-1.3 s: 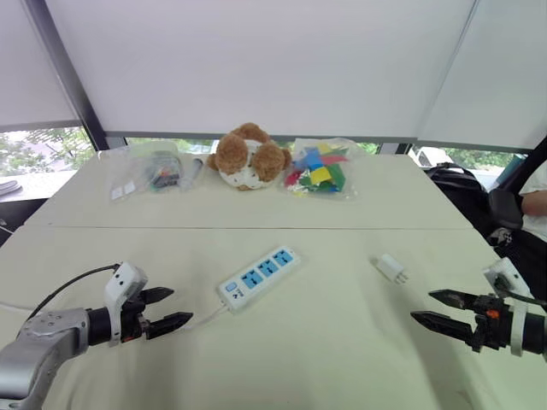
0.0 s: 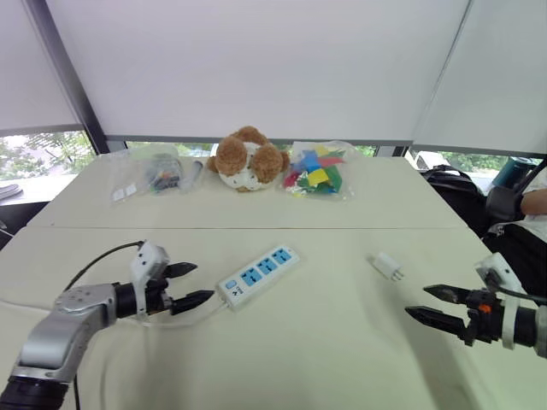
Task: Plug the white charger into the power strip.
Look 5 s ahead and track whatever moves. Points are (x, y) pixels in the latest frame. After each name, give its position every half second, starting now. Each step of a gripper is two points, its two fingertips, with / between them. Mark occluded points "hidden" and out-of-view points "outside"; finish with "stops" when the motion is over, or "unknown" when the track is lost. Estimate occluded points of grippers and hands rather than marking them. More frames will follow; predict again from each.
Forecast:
white power strip with blue sockets: (259, 278) (259, 278) (263, 277) (281, 287) (297, 297) (308, 303) (309, 305) (307, 302) (304, 299) (301, 299) (297, 300)
white charger: (391, 267) (391, 267) (391, 267) (392, 268) (401, 270) (405, 272) (403, 271) (376, 274) (342, 279) (329, 280) (327, 284)
left gripper: (197, 266)/(215, 292) (223, 271)/(241, 300) (234, 276)/(251, 302) (248, 278)/(255, 308) (264, 283)/(268, 316) (275, 287)/(276, 321) (276, 289)/(278, 323) (274, 286)/(276, 319) (271, 282)/(272, 313) (269, 281)/(269, 312) (265, 282)/(265, 313)
right gripper: (422, 289)/(404, 308) (387, 278)/(373, 303) (375, 267)/(360, 290) (398, 222)/(381, 236) (403, 247)/(391, 258) (406, 264)/(398, 273) (403, 264)/(395, 273) (376, 266)/(369, 276) (344, 270)/(337, 280) (331, 270)/(325, 282) (328, 273)/(324, 286)

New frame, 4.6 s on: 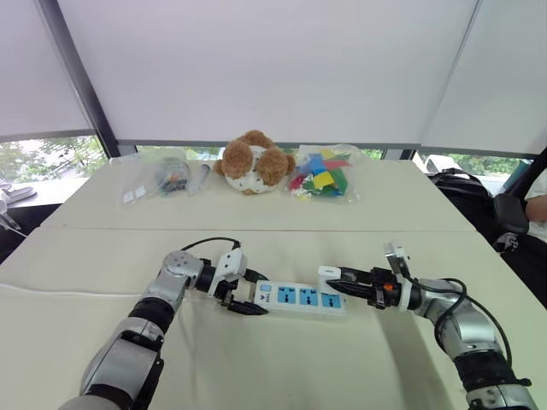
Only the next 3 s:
white power strip with blue sockets: (301, 299) (297, 300) (292, 303) (289, 305) (296, 300) (297, 296) (294, 295)
white charger: (329, 280) (327, 284) (323, 287) (319, 290) (327, 286) (328, 282) (325, 280)
left gripper: (269, 281)/(268, 312) (264, 282)/(264, 313) (260, 285)/(261, 316) (257, 289)/(258, 320) (263, 284)/(265, 315) (257, 280)/(261, 313) (231, 278)/(238, 310)
right gripper: (331, 270)/(326, 282) (328, 274)/(323, 287) (325, 277)/(320, 291) (322, 279)/(318, 295) (342, 265)/(338, 293) (379, 284)/(377, 320) (407, 303)/(404, 339)

